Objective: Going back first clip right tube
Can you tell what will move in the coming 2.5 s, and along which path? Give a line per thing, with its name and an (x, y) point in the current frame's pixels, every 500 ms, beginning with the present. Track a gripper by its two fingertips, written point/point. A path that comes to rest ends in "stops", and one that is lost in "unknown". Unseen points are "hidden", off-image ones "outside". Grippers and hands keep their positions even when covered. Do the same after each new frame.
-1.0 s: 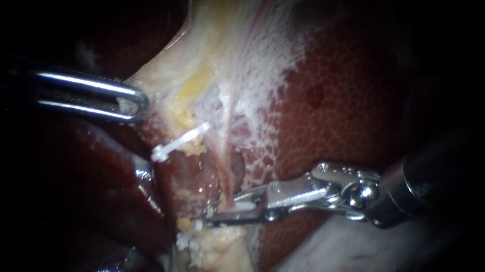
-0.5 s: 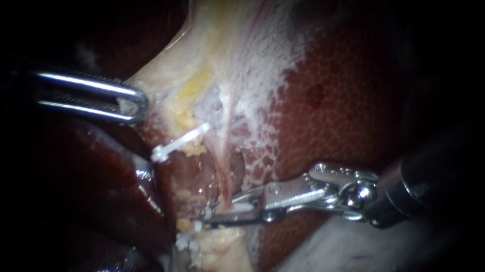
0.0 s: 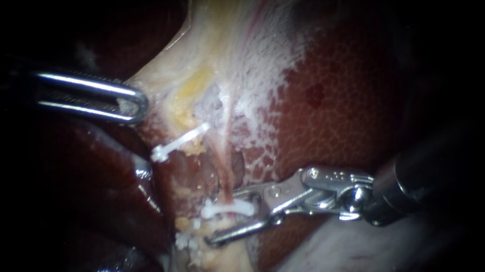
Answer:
left gripper: (147, 105)/(143, 111) (146, 106)/(142, 112) (144, 106)/(140, 112) (146, 107)/(142, 113) (149, 109)/(145, 115) (156, 111)/(152, 117)
right gripper: (208, 199)/(207, 243) (206, 180)/(211, 230) (236, 175)/(246, 229) (272, 154)/(282, 210) (288, 144)/(296, 199) (286, 144)/(295, 200)

